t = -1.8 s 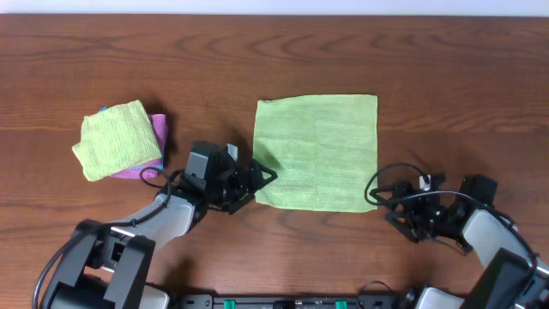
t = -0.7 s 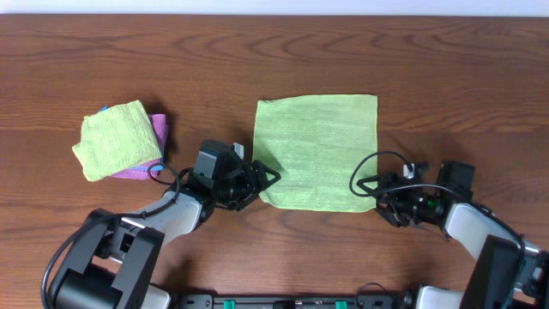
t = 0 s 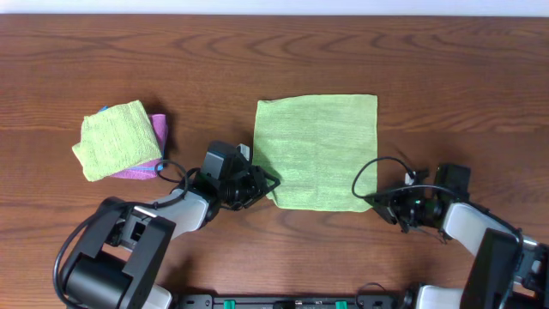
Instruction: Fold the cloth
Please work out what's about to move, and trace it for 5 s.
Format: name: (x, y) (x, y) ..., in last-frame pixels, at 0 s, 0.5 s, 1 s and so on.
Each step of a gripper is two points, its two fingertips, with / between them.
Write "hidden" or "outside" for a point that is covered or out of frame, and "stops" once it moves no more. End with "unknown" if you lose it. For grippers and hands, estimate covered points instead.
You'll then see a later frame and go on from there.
green cloth: (316, 153) (316, 153) (310, 166) (305, 174) (305, 172) (305, 159) (305, 149) (304, 145) (303, 141) stops
robot's left gripper: (272, 186)/(280, 181) (272, 187)/(272, 187) (264, 202)/(265, 202) (257, 211)/(258, 211) (257, 205)/(257, 205) (254, 177)/(254, 177) (254, 151)/(255, 151) (257, 130)/(258, 129) (257, 124)/(257, 124) (255, 119)/(256, 119) (243, 116)/(249, 114)
robot's right gripper: (368, 200)/(369, 202) (368, 202)/(368, 202) (366, 218)/(366, 218) (367, 226)/(367, 226) (372, 212)/(372, 212) (372, 183)/(372, 183) (369, 166)/(369, 166) (368, 147)/(368, 147) (365, 135)/(365, 135) (366, 129)/(366, 129) (349, 118)/(378, 133)

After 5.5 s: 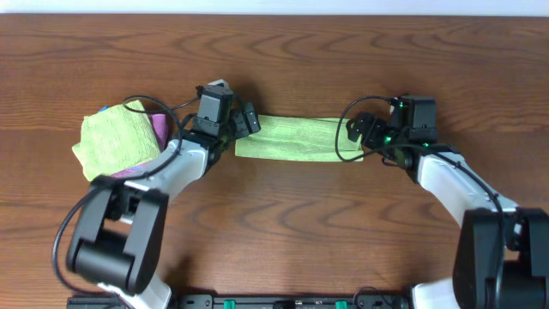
green cloth: (298, 138) (298, 138) (298, 138) (298, 138) (297, 138) (297, 138) (297, 139) (297, 141) (284, 140) (279, 139) (276, 138)
robot's left gripper: (229, 119)/(258, 111) (247, 114)/(248, 114) (256, 127)/(257, 127) (256, 132)/(257, 131) (255, 135)/(255, 135) (253, 138)/(253, 138) (252, 139)/(253, 138) (251, 139)/(252, 139) (251, 139)/(252, 139) (252, 140)/(252, 140) (252, 134)/(253, 134)
robot's right gripper: (349, 124)/(379, 140) (350, 143)/(380, 163) (346, 142)/(373, 166) (341, 145)/(366, 170) (334, 144)/(357, 165) (339, 141)/(357, 158) (343, 148)/(343, 148) (339, 143)/(339, 143) (305, 142)/(305, 142) (296, 141)/(296, 141) (293, 138)/(293, 138)

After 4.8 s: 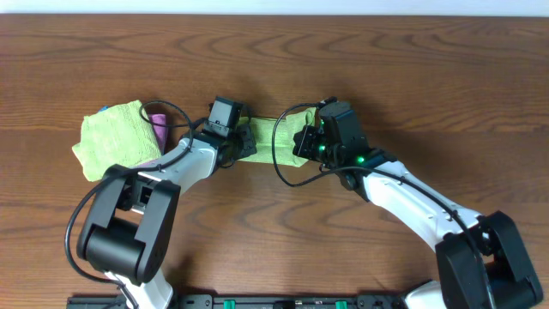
green cloth: (278, 139) (273, 137) (264, 136) (257, 135) (256, 134) (254, 134) stops
robot's left gripper: (252, 140)/(253, 140) (251, 129)/(251, 129) (226, 120)/(226, 120) (214, 118)/(215, 118) (212, 114)/(213, 114) (211, 115)/(212, 114) (211, 115)/(211, 115) (205, 114)/(206, 114) (192, 114)/(213, 109) (182, 122)/(217, 114) (185, 135)/(219, 128)
robot's right gripper: (296, 138)/(296, 138) (288, 132)/(288, 132) (263, 130)/(263, 130) (252, 128)/(252, 128) (250, 130)/(250, 130) (243, 134)/(243, 134) (235, 135)/(235, 135) (211, 137)/(247, 137) (223, 134)/(261, 131) (317, 130)/(365, 121) (379, 208)/(428, 205)

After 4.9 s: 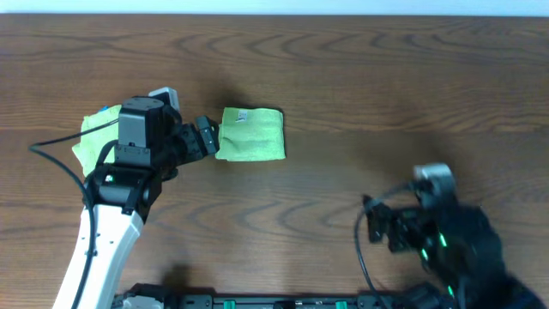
robot's left gripper: (185, 132)/(219, 125) (185, 160)/(217, 148) (186, 185)/(213, 169) (205, 188)/(219, 168) (213, 176)/(224, 154) (222, 174)/(234, 153) (227, 162)/(239, 140) (240, 152)/(253, 131) (244, 146)/(248, 139) (246, 144)/(247, 144) (248, 140)/(249, 140)
robot's right gripper: (365, 198)/(413, 191) (403, 206)/(452, 213) stops

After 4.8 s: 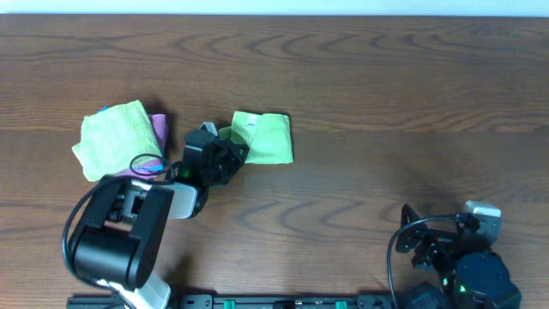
green cloth: (258, 138) (250, 132) (222, 119) (193, 106) (164, 103) (135, 100) (134, 96) (133, 98) (128, 103) (129, 106) (125, 111)
robot's left gripper: (249, 146)/(250, 145) (245, 134)/(245, 134) (217, 117)/(218, 116) (179, 102)/(179, 102) (143, 103)/(143, 102) (131, 103)/(131, 103) (130, 98)/(131, 98) (127, 99)/(128, 99) (123, 105)/(124, 104) (120, 111)/(120, 110) (112, 124)/(113, 123)

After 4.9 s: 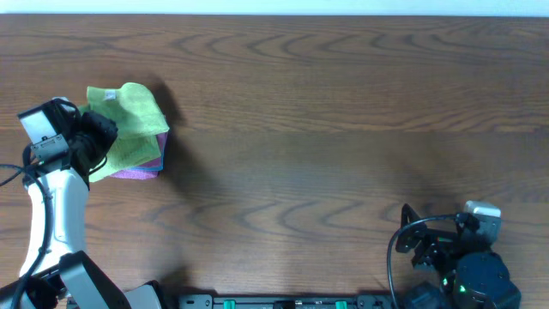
robot's left gripper: (114, 121)/(114, 120) (108, 129)/(108, 129) (104, 136)/(113, 123) (96, 140)/(116, 115) (89, 134)/(112, 110) (104, 125)/(128, 110) (136, 114)/(149, 104) (157, 135)/(193, 153) (120, 180)/(170, 185) (135, 207)/(178, 206) (132, 222)/(173, 217)

